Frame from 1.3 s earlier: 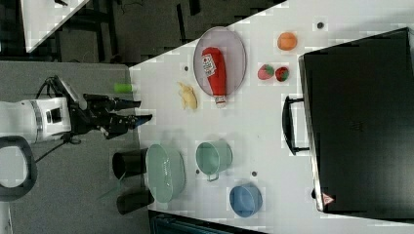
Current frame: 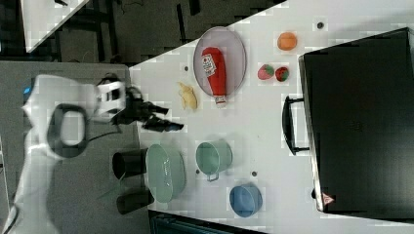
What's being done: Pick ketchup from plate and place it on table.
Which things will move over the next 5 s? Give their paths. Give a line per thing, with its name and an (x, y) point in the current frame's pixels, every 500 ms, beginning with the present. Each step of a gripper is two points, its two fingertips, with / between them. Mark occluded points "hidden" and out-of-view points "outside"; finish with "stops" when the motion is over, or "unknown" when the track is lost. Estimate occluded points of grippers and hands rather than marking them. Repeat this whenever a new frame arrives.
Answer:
red ketchup bottle: (215, 74) (215, 74) (215, 74) (214, 72) (212, 69) (211, 66) (207, 65) (190, 69) (183, 79) (226, 118) (244, 132)
black robot gripper: (168, 111)/(184, 126) (192, 100)/(201, 107) (212, 90)/(217, 91) (220, 82)/(226, 83) (220, 77)/(225, 77) (220, 73)/(224, 71) (215, 71)/(220, 70) (199, 79)/(205, 78) (191, 92)/(198, 90) (231, 132)/(238, 131) (245, 145)/(252, 143)

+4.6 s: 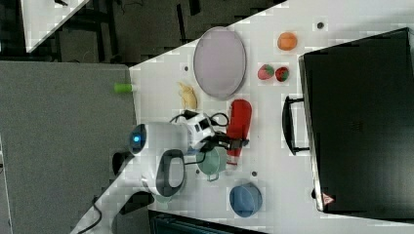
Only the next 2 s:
red ketchup bottle: (238, 129) (246, 133) (254, 138) stops
black robot gripper: (242, 143)/(249, 142) (246, 146)/(253, 144) (244, 146)/(252, 145) (181, 124)/(195, 137) (128, 106)/(147, 130)

